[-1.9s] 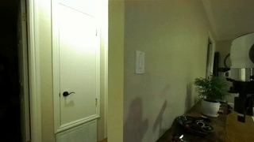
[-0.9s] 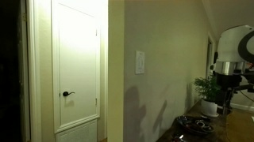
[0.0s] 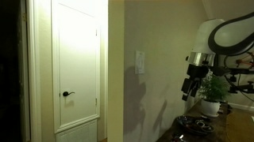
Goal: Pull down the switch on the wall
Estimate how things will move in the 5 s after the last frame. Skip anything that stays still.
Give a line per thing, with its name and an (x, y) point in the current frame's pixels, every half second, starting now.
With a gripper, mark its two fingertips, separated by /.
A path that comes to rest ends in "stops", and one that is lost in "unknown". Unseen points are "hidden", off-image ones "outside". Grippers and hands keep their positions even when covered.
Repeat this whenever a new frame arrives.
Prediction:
black robot gripper: (184, 100)/(191, 100) (183, 101)/(191, 100) (170, 92)/(177, 91) (158, 81)/(163, 81) (151, 71)/(153, 72) (146, 66)/(148, 67) (144, 64)/(145, 65) stops

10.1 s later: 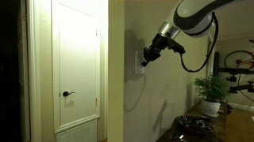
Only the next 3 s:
black robot gripper: (143, 65)/(144, 66) (143, 65)/(144, 66) (143, 65)/(144, 66) (143, 65)/(144, 65) (143, 65)/(144, 65) (146, 68)/(148, 68) (159, 78)/(161, 78)

